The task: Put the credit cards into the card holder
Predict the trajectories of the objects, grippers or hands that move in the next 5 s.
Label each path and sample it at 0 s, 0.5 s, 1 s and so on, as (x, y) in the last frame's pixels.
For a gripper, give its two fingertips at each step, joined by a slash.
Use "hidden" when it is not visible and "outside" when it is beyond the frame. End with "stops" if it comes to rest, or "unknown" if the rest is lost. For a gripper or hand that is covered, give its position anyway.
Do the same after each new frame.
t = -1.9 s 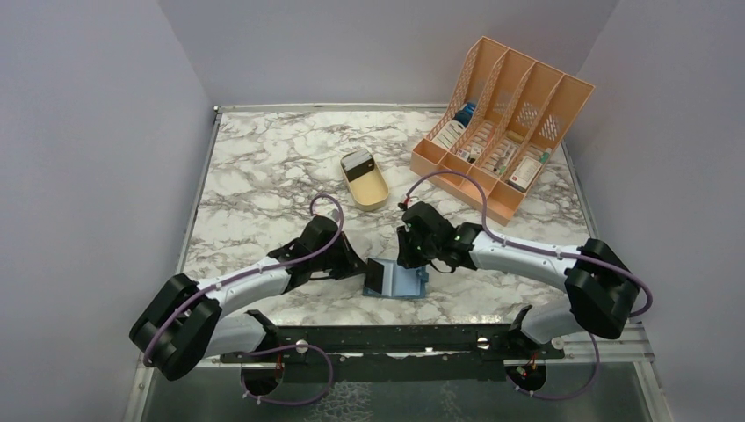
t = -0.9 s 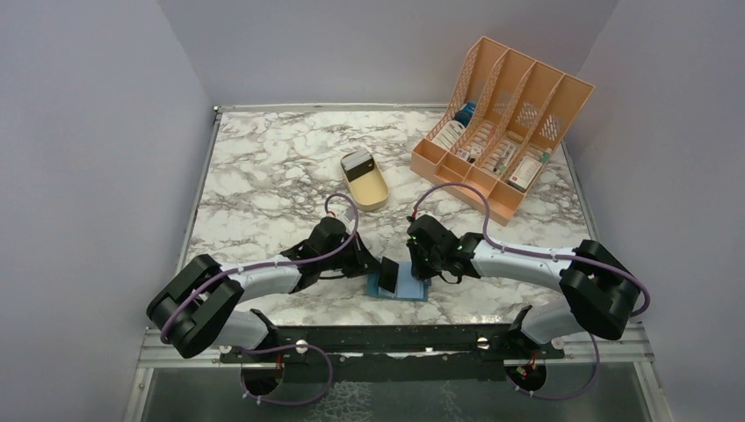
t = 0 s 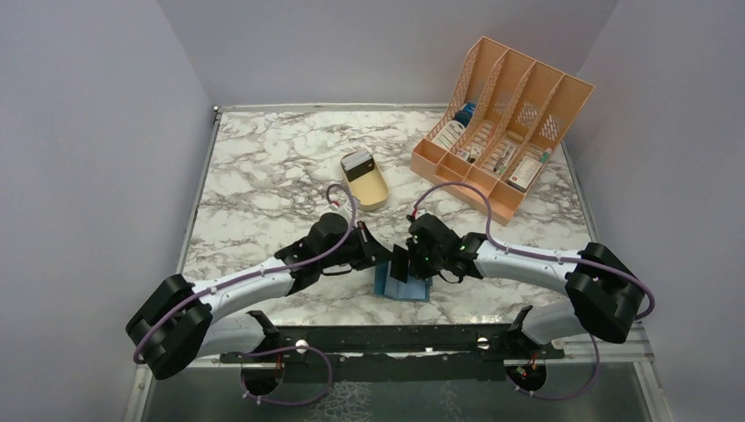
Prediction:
black credit card: (399, 263) (403, 270) (394, 272) (386, 274) (390, 274) stops
robot's left gripper: (395, 256)/(395, 256) (398, 265)/(398, 265) (385, 268)/(385, 268) (379, 269)/(379, 269) (385, 267)/(385, 267) (384, 272)/(384, 272) stops

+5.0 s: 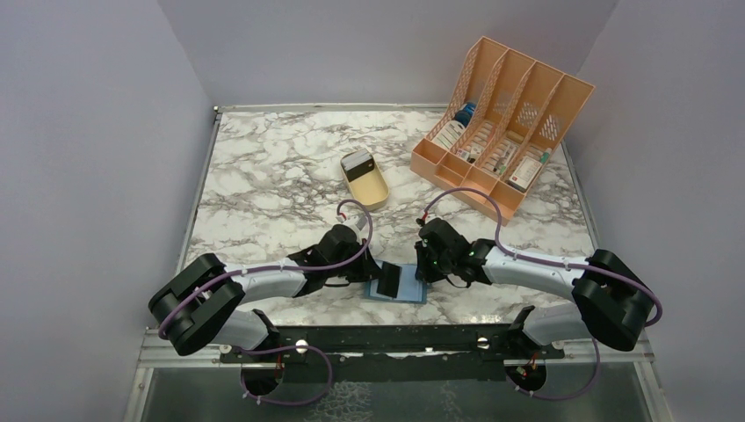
robot's left gripper: (383, 273)/(383, 273) (382, 272)/(382, 272) (383, 274)/(383, 274) (388, 277)/(388, 277) (386, 274)/(392, 273) (386, 277)/(394, 276) (393, 278)/(400, 278) (396, 276)/(401, 276) (396, 271)/(405, 270) (389, 264)/(399, 263) (367, 233)/(377, 231)
robot's right gripper: (416, 275)/(419, 275) (416, 275)/(419, 275) (416, 276)/(418, 275) (415, 276)/(418, 275) (413, 273)/(418, 272) (413, 274)/(420, 273) (413, 279)/(419, 279) (411, 278)/(416, 278) (410, 270)/(418, 270) (406, 263)/(414, 263) (400, 264)/(408, 264)

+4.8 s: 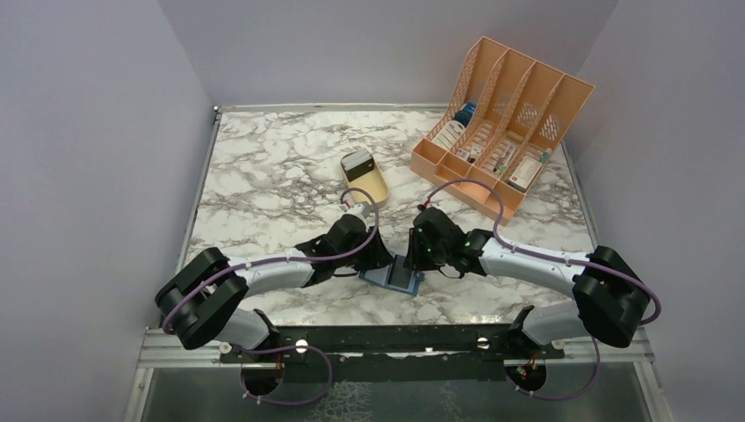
robot's left gripper: (381, 260)/(392, 258) (341, 190)/(353, 188) (350, 136)/(363, 139) (360, 146)/(370, 153) (358, 149)/(369, 159) (355, 150)/(366, 162) (356, 155)/(366, 166) stops
robot's right gripper: (405, 264)/(413, 263) (391, 264)/(401, 263) (377, 262)/(389, 262) (379, 260)/(390, 259) (374, 261)/(386, 260) stops

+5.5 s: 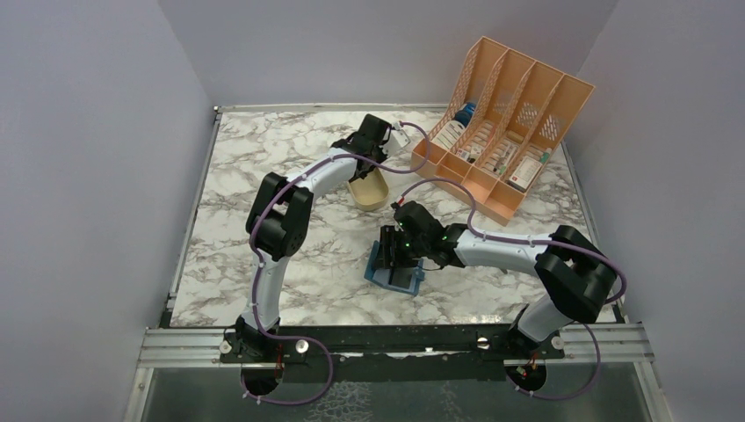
black credit card: (360, 169) (360, 169) (360, 169) (360, 169) (368, 204) (377, 231) (380, 243) (375, 253) (373, 266) (377, 261) (377, 260)
robot's left gripper: (359, 160)/(361, 163) (361, 159)/(362, 161) (363, 163)/(363, 163) (361, 146)/(361, 146) (366, 194)/(366, 194) (374, 220)/(374, 220) (377, 229)/(377, 229) (372, 243)/(372, 243) (370, 255)/(370, 255) stops

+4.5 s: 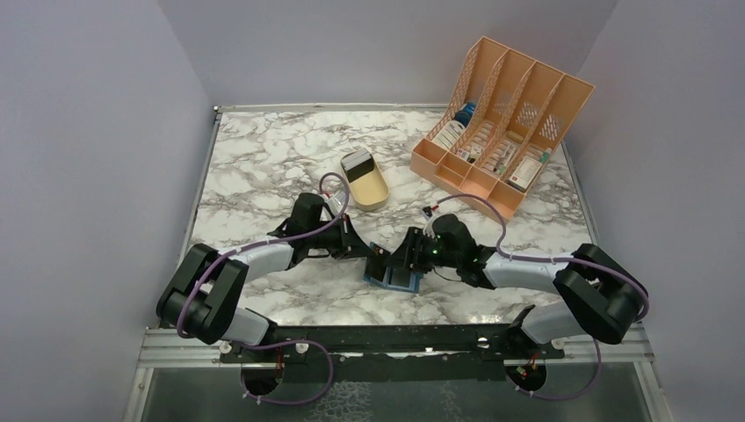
black credit card: (377, 261) (377, 260) (376, 259) (374, 260) (373, 258) (372, 256) (374, 254) (380, 252) (402, 254) (424, 255) (425, 256)
robot's right gripper: (385, 262)/(394, 265) (380, 261)/(388, 264) (383, 262)/(385, 263) (383, 264)/(384, 265) (381, 261)/(384, 263) (380, 259)/(382, 263) (378, 256)/(380, 260) (386, 251)/(386, 251) (424, 249)/(425, 249) (433, 256)/(434, 257) (428, 255)/(429, 255)

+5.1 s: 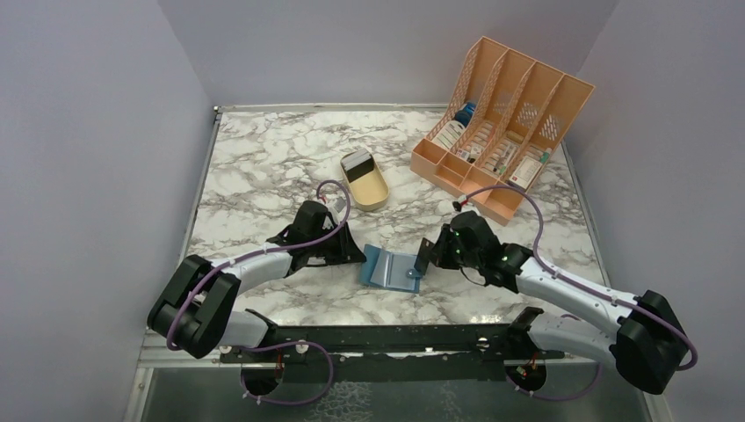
black credit card: (424, 256) (420, 259) (419, 259) (412, 262) (397, 269) stops
robot's right gripper: (427, 255)/(428, 256) (424, 258)/(425, 259) (424, 258)/(425, 258) (415, 258)/(416, 258) (400, 268)/(401, 268) stops

